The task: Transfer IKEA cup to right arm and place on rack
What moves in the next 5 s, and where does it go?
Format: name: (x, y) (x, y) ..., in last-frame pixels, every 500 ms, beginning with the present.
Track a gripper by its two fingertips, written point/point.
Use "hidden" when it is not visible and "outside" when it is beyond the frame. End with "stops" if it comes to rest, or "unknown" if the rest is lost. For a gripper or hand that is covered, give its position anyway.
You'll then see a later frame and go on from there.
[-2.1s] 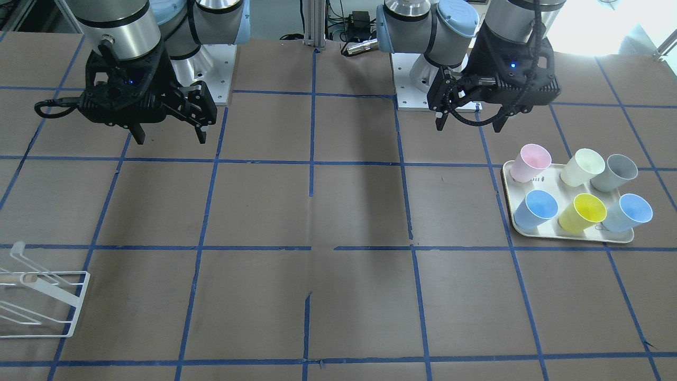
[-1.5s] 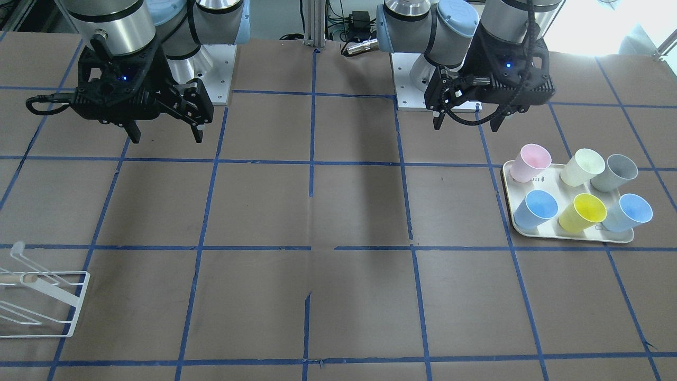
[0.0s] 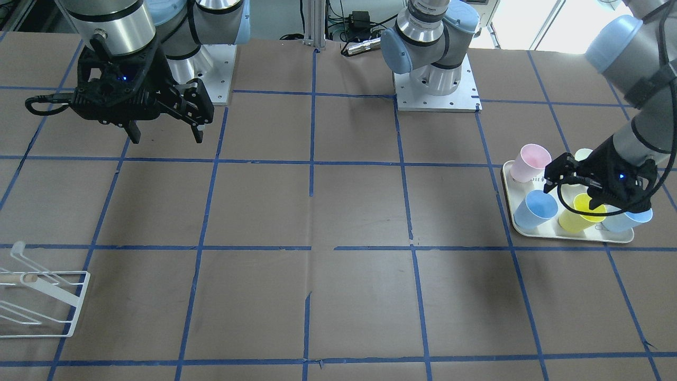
light blue cup: (535, 210) (535, 210) (535, 209) (534, 207) (533, 205) (532, 203) (533, 202) (534, 201) (526, 196) (487, 178) (447, 159)
robot's left gripper: (588, 203)/(546, 189) (585, 226)/(547, 211) (577, 231)/(541, 215) (571, 224)/(535, 209) (577, 224)/(541, 209) (569, 219)/(534, 202) (560, 217)/(529, 200) (548, 215)/(535, 208) (550, 209)/(549, 208) (544, 204)/(543, 204) (472, 181)/(471, 180)
robot's right gripper: (198, 139)/(141, 139) (198, 140)/(141, 140) (190, 141)/(132, 141) (182, 140)/(126, 140) (171, 121)/(125, 124) (177, 98)/(149, 103) (187, 78)/(175, 82) (188, 74)/(183, 77) (189, 74)/(182, 77) (191, 70)/(186, 74) (204, 51)/(202, 56)

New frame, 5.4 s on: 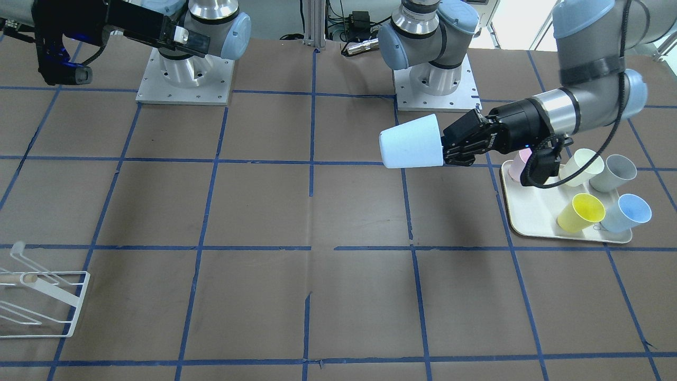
light blue cup: (413, 143) (365, 114) (317, 85) (269, 56) (263, 52) (261, 50) (259, 49) (259, 49) (259, 49) (260, 50) (256, 53)
robot's left gripper: (414, 157)/(414, 156) (335, 117)/(335, 116) (285, 83)/(285, 81) (263, 72)/(264, 71) (256, 68)/(256, 66) (255, 66)/(255, 65) (255, 66)/(255, 65) (255, 66)/(255, 65) (255, 67)/(255, 65) (254, 68)/(255, 66) (259, 80)/(271, 50)
robot's right gripper: (210, 46)/(207, 50) (210, 50)/(207, 53) (211, 57)/(209, 58) (219, 54)/(216, 55) (231, 44)/(229, 47) (241, 37)/(238, 43) (245, 41)/(242, 45) stops

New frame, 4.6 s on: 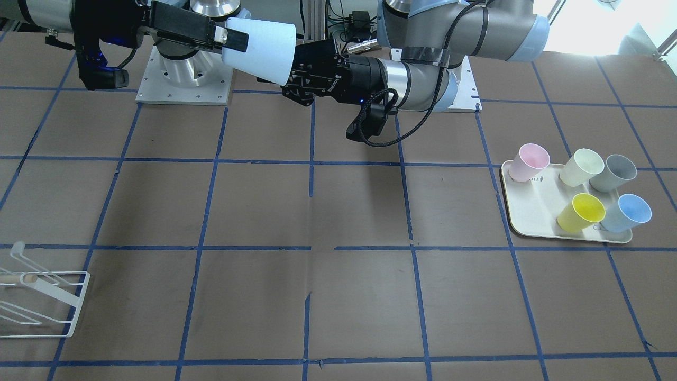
light blue cup: (260, 50) (255, 54) (229, 79) (189, 116) (132, 158) (46, 208) (24, 234) (17, 249) (21, 254) (32, 252) (37, 252)
robot's left gripper: (254, 69)/(256, 65) (267, 85)/(282, 52) (329, 125)/(338, 97) (371, 161)/(357, 139) (420, 203)/(391, 191) (468, 208)/(424, 200) (497, 168)/(443, 162) (504, 155)/(449, 151) stops
robot's right gripper: (247, 44)/(244, 47) (245, 44)/(242, 47) (228, 72)/(217, 76) (179, 120)/(157, 119) (113, 174)/(80, 168) (46, 204)/(9, 194) (20, 231)/outside (22, 245)/outside (32, 255)/outside (40, 240)/outside (116, 184)/(62, 177)

